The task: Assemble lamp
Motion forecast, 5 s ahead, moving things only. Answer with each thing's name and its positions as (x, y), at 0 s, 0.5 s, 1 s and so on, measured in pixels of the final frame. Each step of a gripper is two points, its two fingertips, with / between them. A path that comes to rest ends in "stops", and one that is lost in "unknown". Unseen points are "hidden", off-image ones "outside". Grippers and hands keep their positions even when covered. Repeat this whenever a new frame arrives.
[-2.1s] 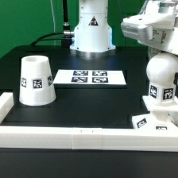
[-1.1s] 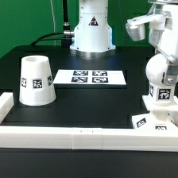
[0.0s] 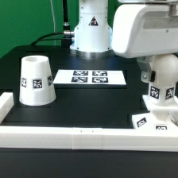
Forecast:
gripper: (152, 80)/(176, 76) (147, 79)/outside (145, 79)/outside (150, 78)/outside (153, 77)/outside (150, 70)/outside (145, 67)/outside (135, 67)/(173, 66) (75, 54)/(110, 51) (70, 52)/(105, 49) (47, 45)/(79, 41)

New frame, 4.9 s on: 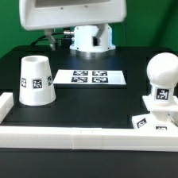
white lamp shade: (37, 81) (37, 81) (37, 81) (37, 81) (37, 80) (38, 79) (65, 67) (96, 44) (104, 40) (131, 22) (163, 32)
gripper: (53, 47)/(86, 43) (35, 48)/(65, 44) (34, 61)/(64, 57) (37, 66)/(62, 63) (47, 65)/(52, 64) (49, 65)/(51, 64) (79, 51)/(81, 50) (118, 21)/(120, 21) (119, 21)/(122, 21) outside outside

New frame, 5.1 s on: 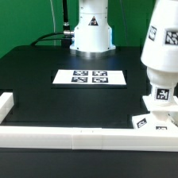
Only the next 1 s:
white lamp shade: (169, 36) (165, 53) (161, 70)

